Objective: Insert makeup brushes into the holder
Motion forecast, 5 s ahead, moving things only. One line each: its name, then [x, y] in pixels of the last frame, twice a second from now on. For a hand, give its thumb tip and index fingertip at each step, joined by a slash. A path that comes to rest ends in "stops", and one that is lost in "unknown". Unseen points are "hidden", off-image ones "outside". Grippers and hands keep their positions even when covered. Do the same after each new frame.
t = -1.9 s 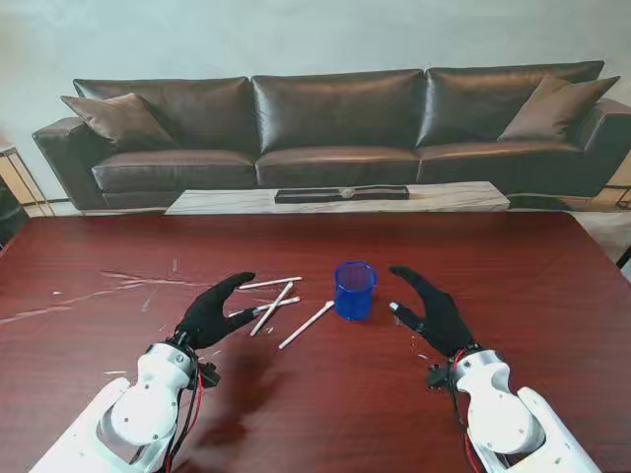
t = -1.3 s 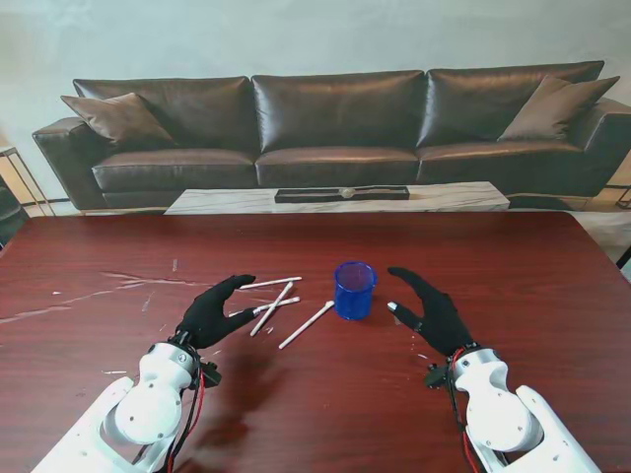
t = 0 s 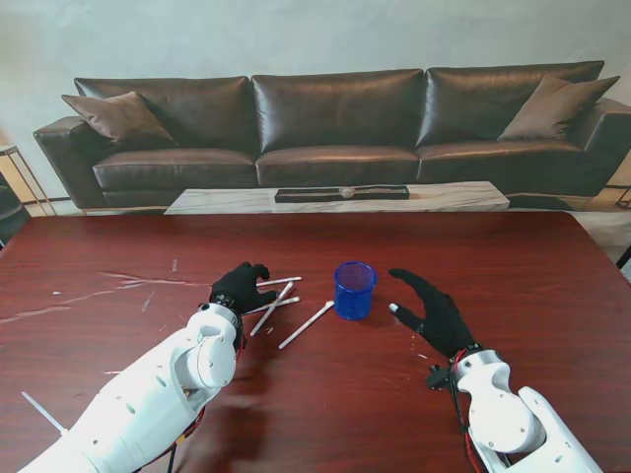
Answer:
white makeup brush: [272, 308] [272, 308] [272, 308] [272, 308] [273, 307] [278, 299] [291, 284] [315, 260] [341, 244] [354, 250] [359, 270]
left hand: [276, 294]/[267, 277] [280, 307]/[273, 293] [281, 310]/[275, 299] [279, 310]/[275, 300] [279, 309]/[275, 300] [284, 299]/[279, 291] [297, 282]/[290, 274] [320, 258]/[313, 251] [345, 242]/[338, 236] [357, 250]/[351, 242] [359, 264]/[355, 255]

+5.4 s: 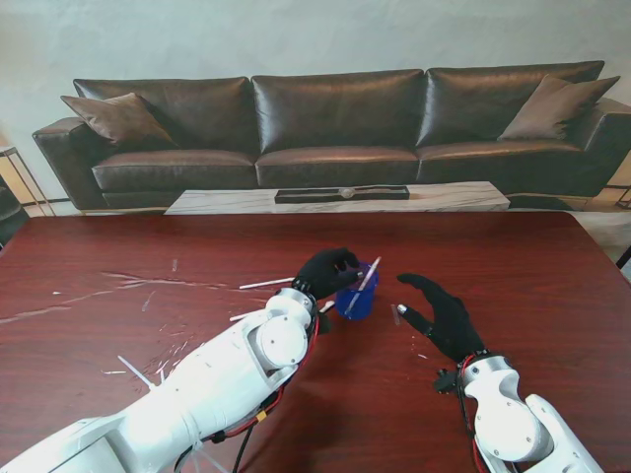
white makeup brush: [307, 325] [307, 325] [307, 325] [307, 325] [307, 325] [306, 325] [306, 324] [303, 322] [302, 320] [299, 320] [299, 314]
left hand: [361, 274]/[357, 264] [351, 273]/[348, 261] [332, 286]/[327, 273] [316, 307]/[310, 294] [310, 323]/[305, 311] [311, 329]/[307, 317] [311, 327]/[308, 316] [308, 325]/[306, 315] [305, 323]/[305, 313] [304, 324]/[303, 313] [303, 319]/[302, 307]

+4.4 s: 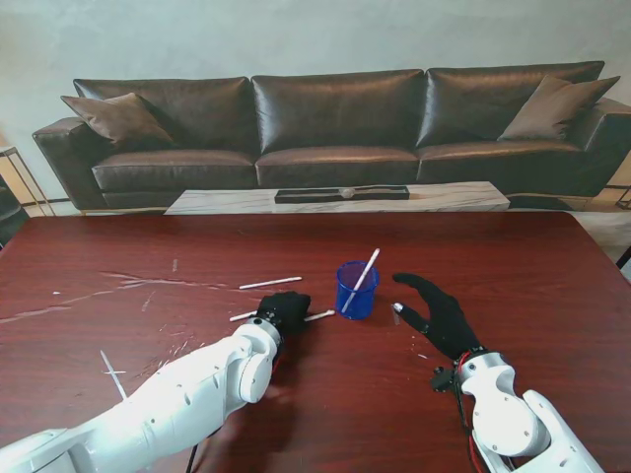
white makeup brush: [299, 321] [299, 314] [301, 304] [306, 283] [331, 255] [348, 245] [357, 242] [362, 255] [364, 276] [365, 285] [365, 285]
left hand: [304, 325]/[304, 314] [303, 320]/[302, 308] [304, 310]/[302, 298] [310, 287]/[306, 276] [335, 256]/[330, 249] [351, 245]/[347, 237] [359, 242]/[355, 235] [361, 258]/[359, 249] [356, 263]/[351, 255] [343, 266]/[336, 253] [309, 282]/[305, 266]

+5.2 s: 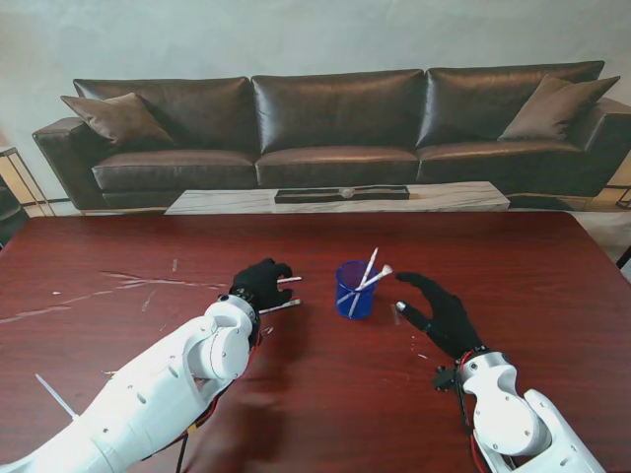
white makeup brush: [265, 310] [265, 310] [265, 310] [265, 310] [265, 310] [265, 310] [265, 310] [265, 308] [269, 297] [288, 276] [320, 252]
left hand: [292, 293]/[290, 275] [270, 311]/[268, 296] [265, 314]/[265, 301] [267, 315]/[268, 303] [269, 315]/[270, 303] [269, 315]/[270, 304] [269, 316]/[271, 305] [268, 313]/[268, 302] [272, 303]/[271, 291] [291, 280]/[289, 270] [322, 254]/[319, 246]

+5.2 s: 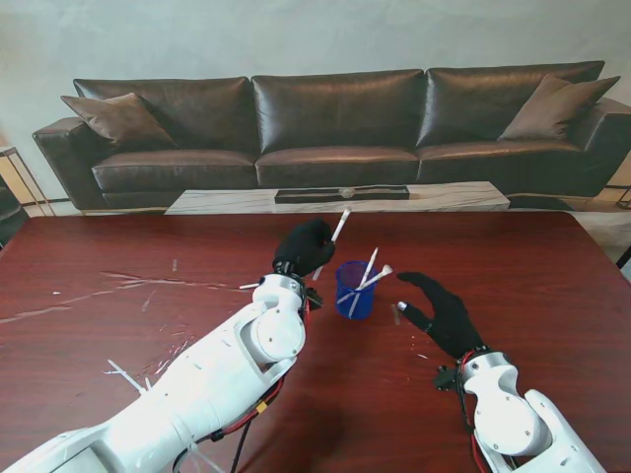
white makeup brush: [332, 243] [354, 244] [363, 248] [359, 257] [354, 275] stops
left hand: [333, 245]/[330, 237] [355, 245]/[353, 238] [363, 252]/[361, 243] [358, 257]/[356, 248] [352, 258]/[349, 249] [326, 262]/[320, 248] [288, 275]/[287, 260] [270, 286]/[270, 270] [266, 289]/[268, 274] [269, 288]/[271, 276] [270, 289]/[271, 278]

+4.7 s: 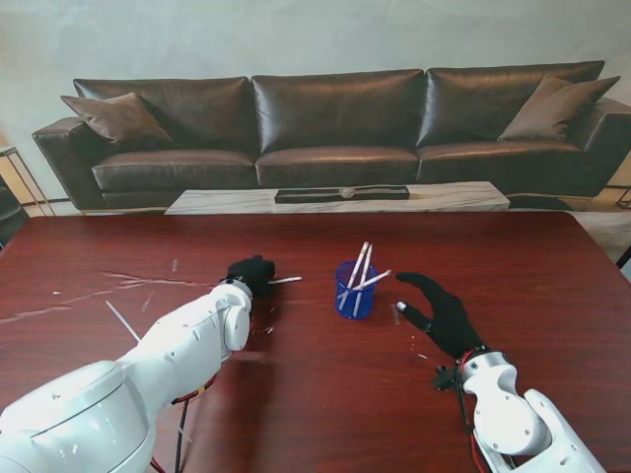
white makeup brush: [270, 283] [270, 285] [270, 286] [273, 289] [274, 291] [274, 293] [272, 296] [275, 287] [279, 278] [284, 267] [312, 248]
left hand: [270, 288]/[271, 277] [270, 289]/[271, 279] [271, 290]/[272, 281] [274, 293]/[274, 283] [275, 295]/[276, 285] [276, 297]/[278, 287] [276, 300]/[277, 290] [280, 290]/[279, 280] [283, 280]/[281, 271] [289, 268]/[286, 259] [314, 250]/[311, 242]

